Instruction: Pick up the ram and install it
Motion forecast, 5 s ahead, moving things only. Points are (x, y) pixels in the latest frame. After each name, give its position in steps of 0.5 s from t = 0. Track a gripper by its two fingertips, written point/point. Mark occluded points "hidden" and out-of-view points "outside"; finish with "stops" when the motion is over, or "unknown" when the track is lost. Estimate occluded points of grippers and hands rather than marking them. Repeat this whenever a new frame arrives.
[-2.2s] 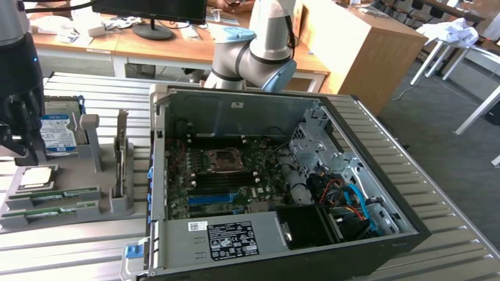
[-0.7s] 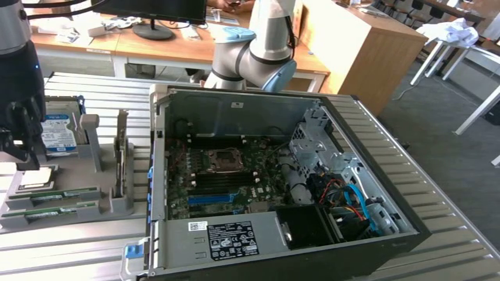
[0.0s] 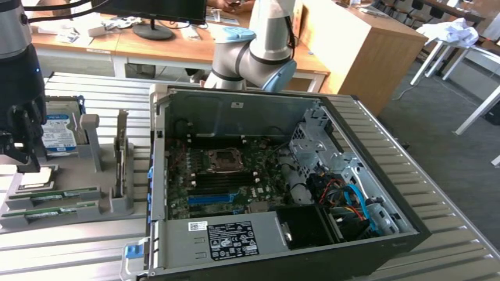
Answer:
gripper: (39, 157)/(32, 171) (39, 158)/(33, 172) (41, 161)/(35, 174) (43, 165)/(37, 179) (45, 170)/(40, 183) (52, 173)/(46, 187) (60, 177)/(55, 190) (69, 180)/(65, 194) (76, 184)/(72, 197) (80, 187)/(76, 200) (75, 189)/(71, 202)

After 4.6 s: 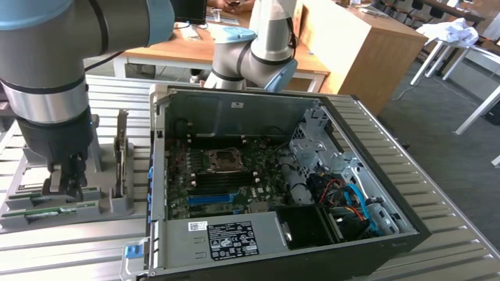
gripper: (80, 188)/(76, 201) (73, 189)/(69, 202) (68, 189)/(64, 202) (64, 192)/(60, 205) (62, 195)/(59, 208) (59, 197)/(56, 209) (56, 199)/(53, 211) (53, 201)/(50, 213) (53, 203)/(50, 216) stops

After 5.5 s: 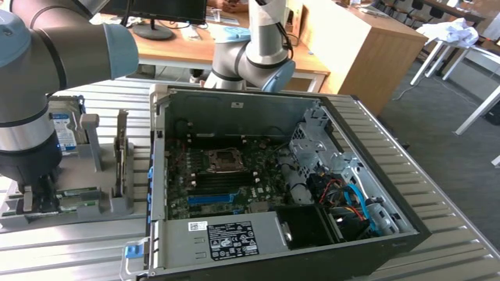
green RAM stick: (49, 211) (49, 209) (47, 206) (45, 200) (41, 192) (37, 183) (34, 173) (31, 163) (27, 153) (23, 143) (29, 141)
gripper: (52, 209)/(52, 210) (52, 209)/(52, 210) (50, 205)/(50, 206) (46, 198)/(46, 199) (43, 189)/(42, 190) (39, 181)/(38, 181) (34, 171)/(34, 172) (30, 161)/(29, 162) (24, 150)/(24, 151) (19, 138)/(19, 139) (18, 136)/(18, 137)

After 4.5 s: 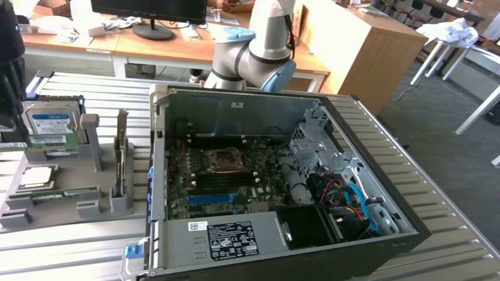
green RAM stick: (23, 143) (29, 141) (38, 141) (52, 141) (70, 142) (87, 142) (105, 142) (122, 143) (138, 143) (154, 144) (169, 144)
gripper: (19, 138)/(19, 139) (18, 136)/(18, 137) (35, 136)/(35, 137) (55, 137)/(55, 138) (73, 137)/(73, 138) (91, 138)/(91, 139) (109, 139)/(108, 140) (125, 139)/(125, 140) (141, 140)/(141, 141) (157, 140)/(157, 141) (172, 141)/(172, 141)

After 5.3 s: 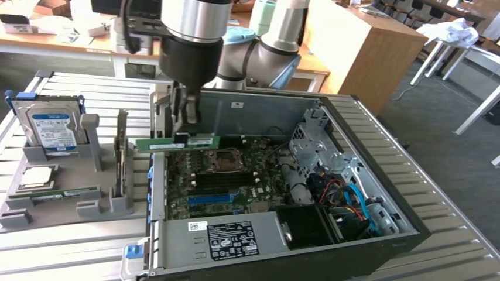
green RAM stick: (177, 144) (192, 144) (206, 145) (219, 145) (231, 146) (239, 146) (244, 146) (249, 146) (254, 147) stops
gripper: (180, 141)/(180, 142) (194, 141)/(195, 142) (208, 142)/(208, 142) (221, 142)/(222, 143) (234, 142)/(235, 143) (247, 143)/(247, 143) (258, 143)/(259, 144) (262, 143)/(262, 144) (261, 144)/(261, 145) (258, 144)/(259, 145) (256, 146)/(256, 147)

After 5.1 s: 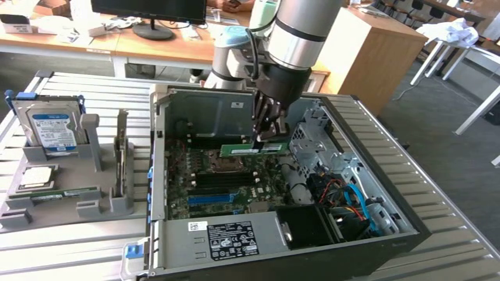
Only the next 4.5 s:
green RAM stick: (254, 149) (252, 152) (245, 154) (238, 156) (236, 158) (234, 159) (234, 163) (234, 165) (233, 168) (232, 170)
gripper: (256, 147)/(256, 148) (254, 150)/(255, 151) (246, 151)/(246, 152) (239, 154)/(240, 155) (238, 156)/(238, 157) (237, 158)/(237, 158) (237, 161)/(237, 161) (236, 164)/(236, 164) (235, 167)/(235, 167) (234, 170)/(234, 170)

